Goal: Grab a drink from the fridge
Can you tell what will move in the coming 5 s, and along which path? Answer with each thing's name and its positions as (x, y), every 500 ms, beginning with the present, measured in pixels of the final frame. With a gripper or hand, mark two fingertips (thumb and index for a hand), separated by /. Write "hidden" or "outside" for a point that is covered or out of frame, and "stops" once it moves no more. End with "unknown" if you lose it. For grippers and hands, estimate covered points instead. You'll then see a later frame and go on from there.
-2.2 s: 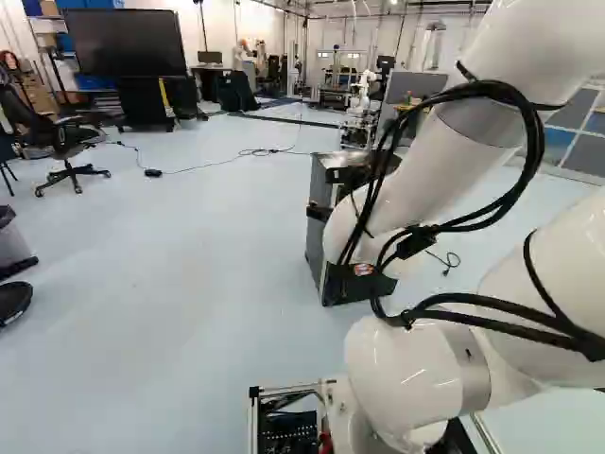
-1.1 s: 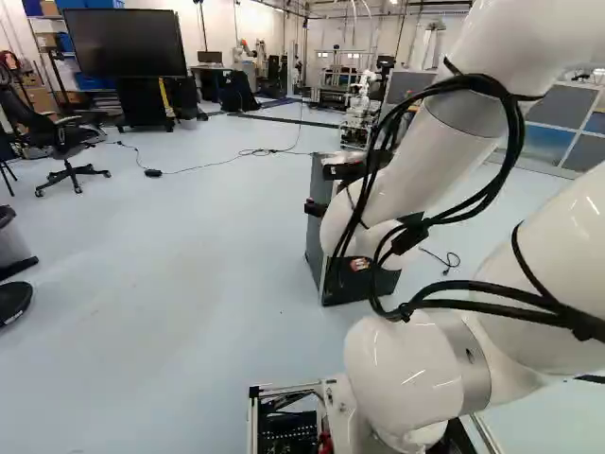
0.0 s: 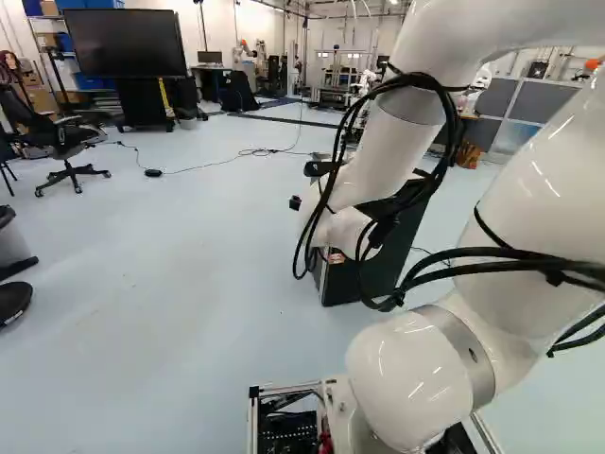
robot's right gripper: (298, 198)/(337, 200) (295, 198)/(334, 201) (297, 197)/(334, 203) (307, 198)/(342, 207) (321, 200)/(355, 212) (321, 198)/(353, 211) (319, 195)/(349, 208) (320, 192)/(350, 206) (325, 191)/(354, 206) (327, 190)/(356, 206) (330, 190)/(359, 206)

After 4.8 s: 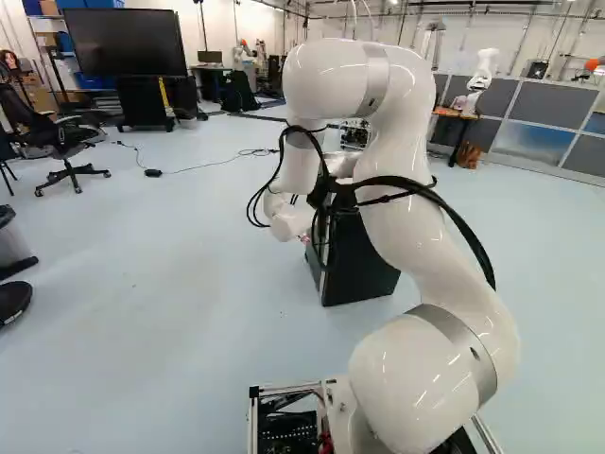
robot's right gripper: (329, 190)/(358, 206) (333, 190)/(361, 206) (337, 190)/(365, 206) (342, 194)/(372, 210) (346, 202)/(379, 218) (334, 205)/(369, 218) (321, 205)/(355, 217) (313, 202)/(347, 214) (311, 199)/(344, 212) (312, 195)/(343, 210) (316, 193)/(345, 209)

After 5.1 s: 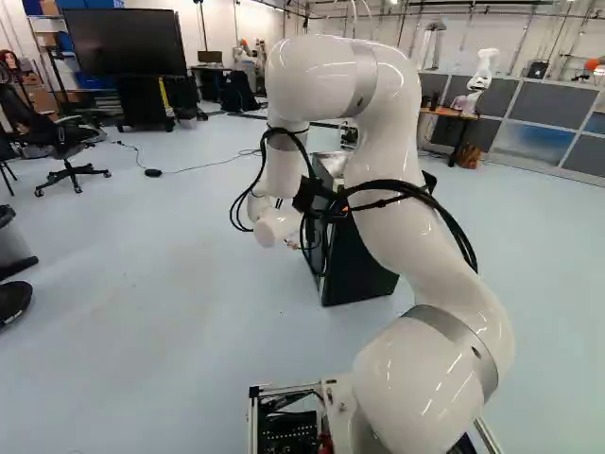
black mini fridge door: (372, 242) (372, 242) (372, 242) (372, 242) (372, 242) (373, 244) (377, 250) (380, 255) (384, 260) (387, 263) (388, 264)
robot's right gripper: (317, 193)/(346, 209) (324, 192)/(352, 209) (330, 191)/(356, 209) (335, 190)/(360, 209) (339, 191)/(364, 210) (344, 193)/(370, 213) (352, 200)/(380, 220) (359, 209)/(391, 228) (361, 220)/(398, 239) (351, 222)/(389, 239) (361, 220)/(397, 239)

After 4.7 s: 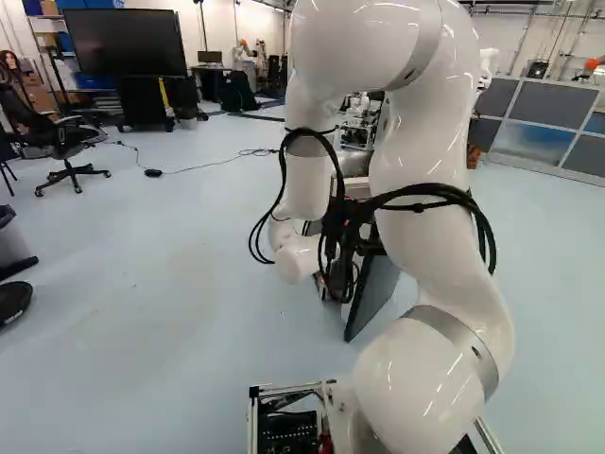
black mini fridge door: (388, 264) (388, 264) (387, 263) (387, 263) (387, 263) (387, 263) (394, 266) (411, 271) (426, 273) (437, 272) (446, 270)
robot's right gripper: (352, 220)/(389, 238) (368, 220)/(403, 241) (373, 220)/(407, 242) (361, 222)/(397, 241) (355, 212)/(387, 233) (370, 210)/(400, 233) (393, 214)/(420, 240) (418, 221)/(442, 252) (447, 233)/(465, 267) (469, 236)/(482, 272) (488, 235)/(495, 271)

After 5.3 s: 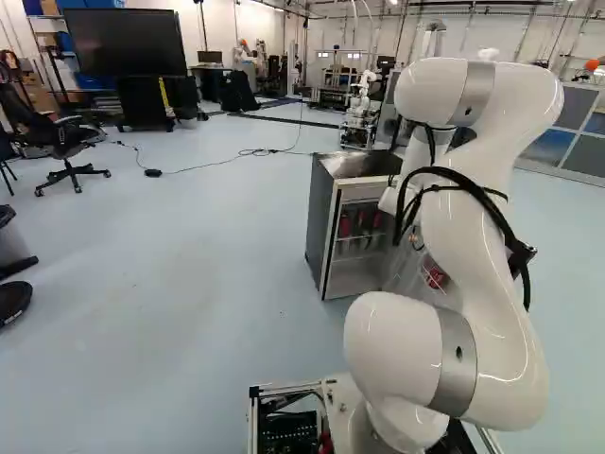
robot's right gripper: (499, 235)/(502, 271) (516, 234)/(514, 270) (515, 235)/(522, 272) (487, 218)/(511, 253) (463, 209)/(497, 238) (450, 205)/(489, 229) (431, 203)/(474, 223) (407, 205)/(450, 220) (381, 209)/(421, 218) (360, 212)/(397, 217) (357, 215)/(391, 219)

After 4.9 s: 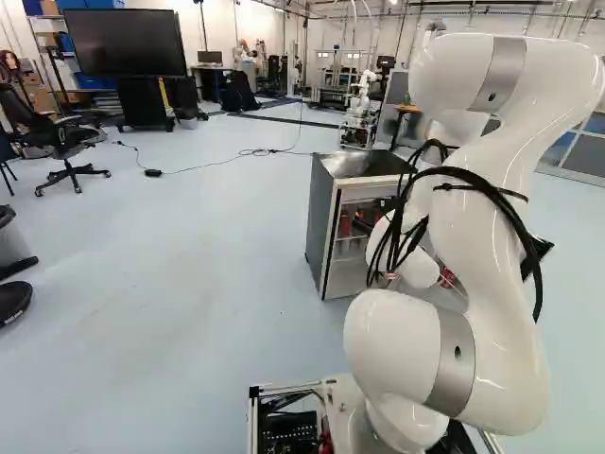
human hand: outside outside outside (2, 451)/(32, 439) (11, 450)/(59, 435) outside outside outside outside outside outside
robot's right gripper: (356, 215)/(390, 218) (357, 220)/(390, 224) (352, 226)/(383, 230) (346, 230)/(376, 232) (347, 231)/(375, 232) (346, 232)/(372, 231) (346, 228)/(370, 225) (346, 233)/(370, 229) (345, 233)/(368, 229) (343, 232)/(365, 226) (340, 232)/(362, 225)

